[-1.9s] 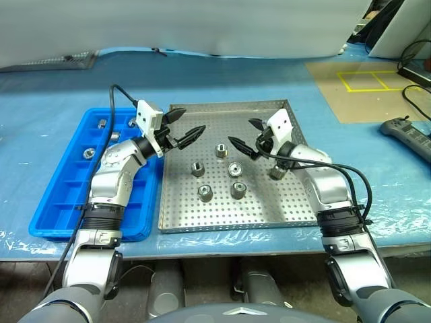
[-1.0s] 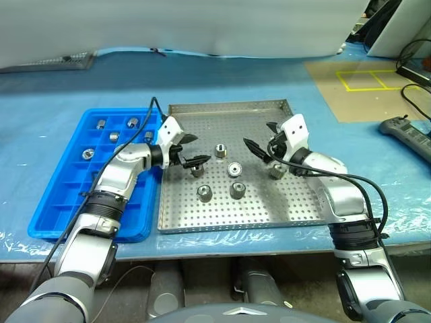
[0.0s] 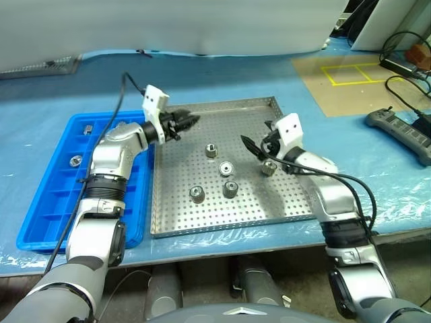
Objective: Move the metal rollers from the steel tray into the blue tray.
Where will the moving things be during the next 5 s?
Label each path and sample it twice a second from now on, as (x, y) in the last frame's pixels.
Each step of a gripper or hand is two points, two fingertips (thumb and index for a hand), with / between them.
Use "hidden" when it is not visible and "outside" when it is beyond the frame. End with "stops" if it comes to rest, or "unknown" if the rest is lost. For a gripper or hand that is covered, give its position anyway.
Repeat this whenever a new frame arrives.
metal roller: (183, 120) (112, 121) (82, 142) (74, 171) hidden (63, 198) (62, 199) (63, 198) (65, 196) hidden hidden
metal roller: (197, 194) (203, 194) (207, 192) (208, 192) (208, 192) (199, 192) (197, 192) (187, 167) (133, 113) (105, 135) (103, 146)
metal roller: (211, 151) (219, 150) (223, 150) (224, 150) (226, 151) (216, 150) (212, 149) (213, 149) (218, 149) (230, 149) (229, 149)
metal roller: (226, 169) (232, 169) (237, 170) (239, 170) (239, 170) (229, 168) (226, 168) (227, 168) (233, 168) (243, 169) (242, 169)
metal roller: (230, 190) (236, 190) (240, 191) (241, 191) (242, 191) (233, 188) (230, 188) (231, 189) (235, 189) (245, 190) (244, 190)
metal roller: (269, 168) hidden hidden hidden hidden (269, 168) (269, 168) (270, 168) (273, 170) hidden (284, 174)
left gripper: (191, 112)/(200, 117) (109, 110)/(125, 108) (74, 133)/(91, 129) (65, 162)/(81, 159) (114, 118)/(140, 120) (184, 148)/(194, 167) (205, 175)/(206, 200) (193, 161)/(197, 172) (133, 106)/(144, 107) (103, 130)/(119, 130) (113, 135)/(136, 136)
right gripper: (265, 122)/(240, 135) (214, 101)/(193, 120) (194, 104)/(175, 124) (196, 111)/(178, 130) (215, 111)/(196, 127) (261, 111)/(237, 123) (272, 112)/(246, 123) (267, 112)/(242, 123) (241, 110)/(219, 122) (229, 112)/(209, 126) (237, 110)/(217, 125)

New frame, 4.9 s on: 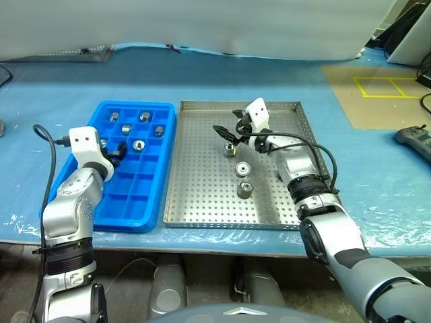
metal roller: hidden hidden hidden (62, 200) hidden hidden (98, 172) (102, 170) (95, 175) hidden hidden
metal roller: (103, 146) hidden hidden (92, 176) hidden hidden (128, 154) (132, 153) (125, 156) (110, 162) hidden
metal roller: (230, 149) (228, 149) (219, 146) (211, 142) (180, 137) (131, 134) (104, 165) (100, 176) (99, 195) (91, 210) (84, 215)
metal roller: (242, 169) (241, 169) (235, 169) (230, 168) (232, 169) (242, 170) (251, 173) (256, 175) (252, 172) (241, 169) (236, 167)
metal roller: (244, 190) (243, 190) (238, 190) (234, 189) (235, 190) (244, 192) (254, 193) (259, 194) (254, 193) (243, 190) (237, 189)
metal roller: (284, 174) (285, 173) (278, 171) (272, 170) (273, 171) hidden (302, 178) (307, 181) hidden (277, 173) hidden
left gripper: (101, 143)/(124, 142) (162, 106)/(183, 112) (182, 119)/(196, 126) (202, 132)/(209, 139) (181, 133)/(188, 140) (129, 130)/(141, 137) (99, 164)/(116, 167) (93, 176)/(111, 178) (109, 147)/(127, 153) (150, 126)/(165, 139) (171, 123)/(184, 139)
right gripper: (232, 111)/(213, 126) (254, 108)/(232, 121) (265, 119)/(242, 132) (277, 131)/(253, 144) (251, 123)/(230, 139) (203, 105)/(187, 126) (187, 115)/(175, 136) (188, 114)/(176, 136) (206, 112)/(192, 133) (221, 131)/(207, 150) (228, 152)/(217, 165)

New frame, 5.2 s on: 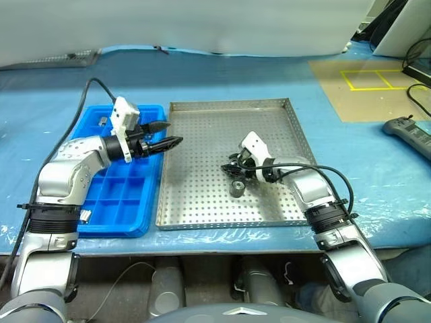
metal roller: hidden (75, 188) (95, 174) (98, 172) (107, 167) (116, 162) (119, 161) hidden hidden hidden (76, 184)
metal roller: hidden (104, 166) (125, 155) (127, 154) (137, 150) (145, 147) (147, 147) hidden hidden hidden (105, 163)
metal roller: (84, 216) (86, 214) (104, 199) (106, 196) (115, 191) (122, 186) (124, 186) hidden hidden hidden (85, 211)
metal roller: (235, 167) (181, 139) (159, 153) (162, 153) (162, 158) (161, 162) (156, 168) (135, 179) (114, 189) (110, 190) (118, 184)
metal roller: (237, 189) (240, 189) hidden hidden hidden hidden hidden hidden (232, 188) (222, 170) (157, 135)
metal roller: hidden hidden (298, 179) (301, 181) (310, 186) (318, 191) (319, 192) (298, 182) (276, 172) (273, 167) hidden
left gripper: (170, 124)/(183, 139) (98, 99)/(122, 102) (17, 113)/(49, 109) (1, 124)/(33, 117) (30, 122)/(58, 119) (69, 113)/(94, 115) (124, 104)/(144, 112) (155, 113)/(170, 124) (185, 123)/(196, 137) (169, 106)/(185, 118) (92, 88)/(116, 90)
right gripper: (229, 157)/(221, 167) (174, 131)/(166, 141) (154, 147)/(146, 160) (156, 147)/(148, 159) (145, 141)/(137, 157) (131, 131)/(121, 154) (144, 127)/(134, 153) (183, 150)/(173, 173) (222, 174)/(212, 193) (219, 163)/(211, 176) (156, 127)/(147, 141)
hand on the right: outside (394, 227)/(374, 233) (371, 193)/(348, 196) outside outside outside outside outside (349, 146)/(326, 129) (277, 156)/(269, 159) (283, 143)/(275, 137)

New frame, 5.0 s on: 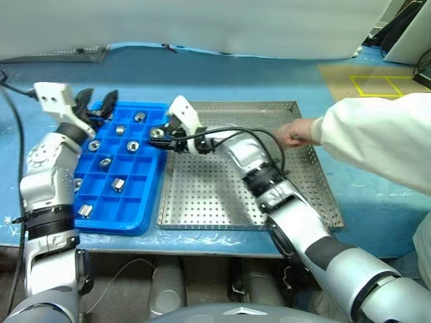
metal roller: (76, 184) (91, 174) (89, 175) (85, 177) (80, 180) (82, 179) (97, 170) (93, 172) (89, 175) (91, 173) (109, 162)
metal roller: (105, 163) (121, 155) (119, 156) (115, 157) (110, 159) (112, 158) (127, 152) (123, 153) (118, 155) (121, 154) (139, 146)
metal roller: (85, 211) (99, 199) (97, 200) (94, 202) (89, 206) (91, 204) (104, 194) (101, 197) (97, 199) (99, 198) (115, 187)
metal roller: (118, 184) (131, 176) (129, 177) (126, 178) (121, 181) (123, 180) (137, 173) (133, 175) (129, 176) (132, 175) (147, 168)
metal roller: (157, 135) (154, 155) (153, 159) (151, 163) (146, 166) (148, 165) (161, 160) (158, 161) (154, 163) (156, 162) (172, 157)
metal roller: hidden hidden hidden hidden (197, 130) (200, 130) hidden hidden (199, 127) (207, 123) hidden
left gripper: (92, 88)/(116, 90) (44, 101)/(73, 99) (62, 97)/(89, 97) (87, 93)/(111, 95) (100, 93)/(123, 97) (98, 101)/(122, 106) (56, 116)/(85, 116) (82, 108)/(107, 110) (97, 103)/(121, 106) (86, 102)/(112, 105) (84, 96)/(113, 98)
right gripper: (156, 127)/(147, 141) (153, 148)/(146, 163) (161, 138)/(152, 154) (171, 124)/(157, 141) (204, 108)/(199, 120) (201, 109)/(189, 122) (196, 118)/(191, 125) (199, 111)/(194, 122) (203, 106)/(197, 118) (213, 106)/(207, 118) (220, 95)/(215, 110)
hand on the right: (283, 143)/(275, 137) (233, 141)/(225, 131) (277, 119)/(268, 111) (342, 98)/(333, 91) outside outside outside outside outside outside outside

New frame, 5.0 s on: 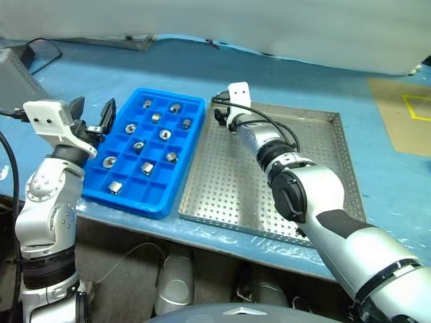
metal roller: (109, 162) (142, 147) (152, 144) (105, 165) (77, 181) (74, 184) (77, 182) (77, 183) (77, 182) (85, 177) (91, 173)
metal roller: (139, 146) (170, 137) (179, 135) hidden hidden (104, 161) (107, 160) (107, 161) (106, 161) (114, 157) (121, 154)
metal roller: (115, 187) (145, 172) (153, 168) hidden hidden (84, 208) (87, 207) (87, 208) (86, 207) (94, 202) (100, 197)
metal roller: (147, 168) (176, 159) (184, 157) hidden (117, 182) (116, 182) (119, 181) (119, 182) (119, 182) (126, 178) (131, 175)
metal roller: (172, 157) (200, 152) (208, 151) (167, 157) (143, 164) (140, 166) (143, 165) (143, 166) (143, 166) (150, 164) (155, 161)
metal roller: hidden hidden hidden (215, 185) (198, 186) (192, 187) (197, 185) (199, 188) (181, 166) (161, 167) (151, 188)
left gripper: (84, 96)/(113, 98) (69, 108)/(102, 109) (90, 108)/(119, 108) (155, 94)/(177, 97) (165, 81)/(183, 88) (155, 95)/(170, 108) (143, 97)/(157, 111) (140, 97)/(155, 110) (74, 63)/(104, 68) (56, 60)/(85, 65) (55, 63)/(84, 65)
right gripper: (220, 95)/(215, 110) (243, 93)/(238, 110) (230, 92)/(226, 108) (219, 86)/(208, 100) (227, 91)/(213, 104) (207, 136)/(198, 153) (184, 172)/(174, 190) (199, 178)/(191, 199) (182, 157)/(172, 170) (164, 147)/(155, 166) (156, 152)/(148, 175)
hand on the right: outside (388, 144)/(380, 133) (291, 124)/(284, 112) (230, 178)/(220, 166) (345, 211)/(328, 192) outside outside outside outside outside outside
hand on the left: outside (58, 44)/(82, 62) (0, 39)/(20, 56) outside outside outside outside outside outside outside outside

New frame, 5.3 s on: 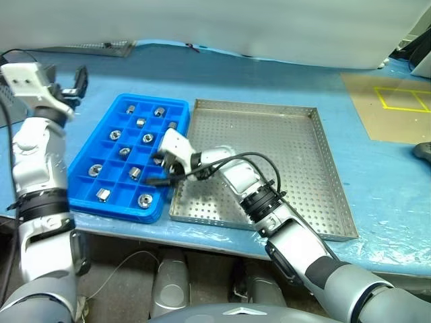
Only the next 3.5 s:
metal roller: (95, 170) (78, 182) (68, 190) (63, 195) (64, 196) (68, 193) (75, 187) (79, 182)
metal roller: (125, 152) (108, 160) (98, 166) (94, 169) (94, 170) hidden hidden hidden
metal roller: (103, 194) (87, 207) (79, 215) (76, 219) (77, 220) hidden hidden (88, 206)
metal roller: (135, 173) hidden (108, 190) (108, 190) (109, 191) hidden hidden hidden
metal roller: (158, 160) hidden (132, 172) (132, 172) (133, 173) hidden hidden (145, 164)
metal roller: (145, 201) hidden (121, 214) (120, 215) hidden hidden hidden (135, 205)
left gripper: (54, 65)/(84, 65) (176, 30)/(201, 33) (219, 61)/(240, 66) (232, 75)/(253, 82) (223, 90)/(244, 95) (207, 50)/(230, 51) (190, 38)/(213, 44) (193, 114)/(206, 129)
right gripper: (152, 155)/(144, 181) (251, 86)/(240, 97) (269, 89)/(257, 96) (289, 62)/(278, 69) (296, 17)/(285, 24) (273, 34)/(260, 41) (251, 86)/(235, 96) (246, 114)/(228, 128)

